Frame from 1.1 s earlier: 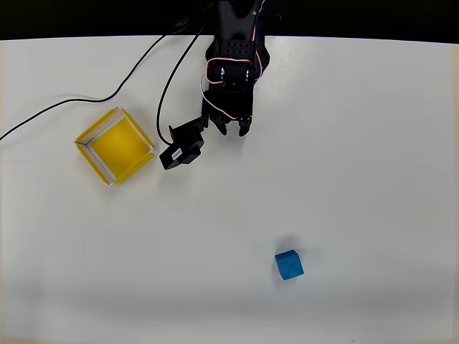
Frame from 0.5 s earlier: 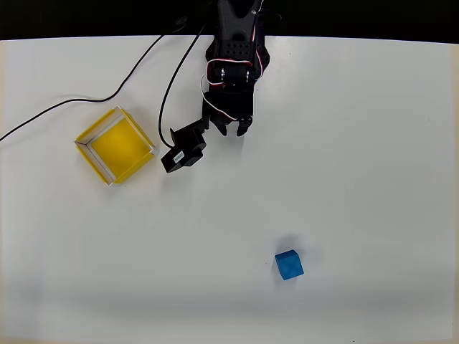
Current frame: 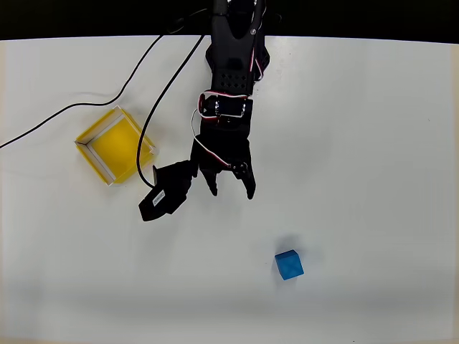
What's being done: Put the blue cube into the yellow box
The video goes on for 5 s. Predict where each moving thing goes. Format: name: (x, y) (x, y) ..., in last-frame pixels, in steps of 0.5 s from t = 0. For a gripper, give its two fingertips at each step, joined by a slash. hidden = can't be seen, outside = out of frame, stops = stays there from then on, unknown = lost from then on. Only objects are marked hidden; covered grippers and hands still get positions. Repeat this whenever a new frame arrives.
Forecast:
blue cube: (289, 264) (289, 264) (289, 264) (289, 264) (289, 264) (287, 271) (252, 273) (176, 247) (103, 185) (84, 150) (100, 149)
gripper: (218, 194)/(245, 198) (219, 254)/(256, 257) (255, 275)/(294, 273) (273, 276)/(311, 272) (274, 275)/(308, 273) (279, 277)/(297, 274) (247, 279)/(265, 278) (157, 251)/(177, 259) (90, 182)/(103, 198) (75, 145)/(83, 163) (98, 143)/(106, 159)

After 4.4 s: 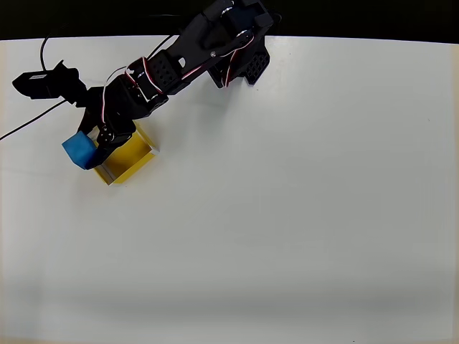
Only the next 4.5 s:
blue cube: (80, 150) (96, 149) (112, 149) (122, 149) stops
gripper: (73, 148)/(82, 165) (92, 142)/(100, 159) (110, 143)/(120, 158) (108, 140)/(124, 162) (84, 145)/(102, 167) (128, 206)/(157, 222) (226, 191)/(257, 192) (228, 151)/(244, 152) (228, 136)/(232, 136) (227, 133)/(227, 133)

